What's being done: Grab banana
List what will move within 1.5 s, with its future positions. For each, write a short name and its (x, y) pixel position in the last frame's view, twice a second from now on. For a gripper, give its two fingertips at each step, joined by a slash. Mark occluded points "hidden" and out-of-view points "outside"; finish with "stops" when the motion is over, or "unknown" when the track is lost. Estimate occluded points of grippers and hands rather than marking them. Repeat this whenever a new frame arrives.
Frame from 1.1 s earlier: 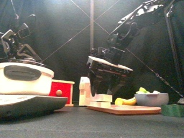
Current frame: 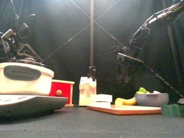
left gripper: (42, 62)/(24, 65) (43, 59)/(25, 63) (45, 56)/(27, 61) (45, 58)/(28, 62)
right gripper: (119, 82)/(127, 83) (125, 89)/(129, 89) (128, 100)/(131, 99) (129, 106)/(131, 104)

